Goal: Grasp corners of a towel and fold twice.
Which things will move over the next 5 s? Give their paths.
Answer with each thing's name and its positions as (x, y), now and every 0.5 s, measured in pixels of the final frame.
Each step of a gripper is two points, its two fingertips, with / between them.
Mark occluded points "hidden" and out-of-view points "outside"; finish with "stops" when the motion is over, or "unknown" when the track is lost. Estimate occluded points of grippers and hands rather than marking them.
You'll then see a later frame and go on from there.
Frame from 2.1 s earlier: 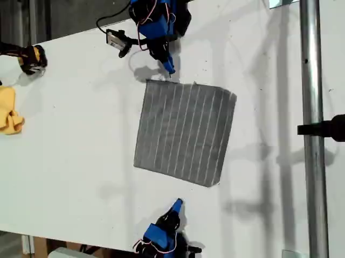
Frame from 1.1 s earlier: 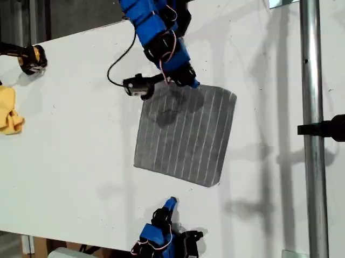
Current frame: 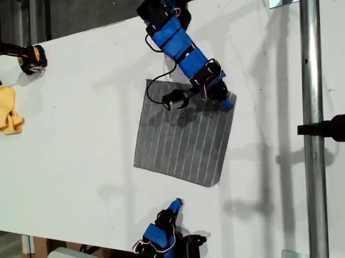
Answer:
gray striped towel: (184, 132) (184, 129) (184, 128) (184, 128) (184, 128) (184, 128) (183, 128) (185, 130) (186, 132) (174, 131) (169, 129)
robot's left gripper: (180, 199)/(180, 200) (179, 202)/(179, 203) (194, 185)/(192, 189) (207, 186)/(194, 195) (200, 177)/(185, 186) (213, 171)/(201, 180) (212, 172)/(202, 179) (213, 177)/(212, 177) (216, 184)/(215, 185) (172, 170)/(171, 171) (152, 163)/(152, 164)
robot's right gripper: (218, 85)/(225, 102) (220, 87)/(221, 89) (221, 88)/(221, 88) (221, 88)/(221, 88) (221, 88)/(221, 89) (221, 88)/(221, 89) (221, 89)/(221, 89) (219, 88)/(219, 89) (227, 87)/(227, 87) (182, 86)/(183, 86) (157, 79)/(157, 79)

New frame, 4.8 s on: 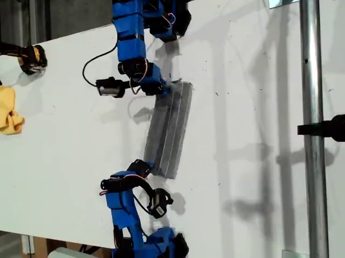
gray striped towel: (169, 129) (168, 128) (168, 128) (168, 127) (168, 126) (169, 126) (169, 126) (169, 125) (168, 124) (169, 115) (170, 113)
robot's left gripper: (154, 166)/(154, 166) (155, 163)/(154, 164) (168, 166)/(168, 166) (172, 172)/(168, 176) (161, 189)/(154, 198) (171, 201)/(168, 208) (176, 199)/(176, 202) stops
robot's right gripper: (165, 83)/(165, 83) (160, 79)/(160, 79) (176, 83)/(176, 83) (178, 77)/(178, 81) (166, 66)/(166, 78) (175, 56)/(172, 73) (179, 58)/(173, 77) (171, 74)/(168, 93) (168, 87)/(167, 90) (167, 77)/(167, 77) (168, 63)/(168, 63)

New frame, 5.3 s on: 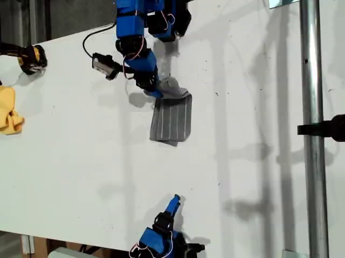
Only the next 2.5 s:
gray striped towel: (171, 113) (170, 116) (170, 120) stops
robot's right gripper: (159, 93)/(159, 94) (161, 120)/(161, 121) (156, 124)/(155, 135) (147, 99)/(146, 100) (168, 68)/(167, 69) (169, 66)/(169, 67)

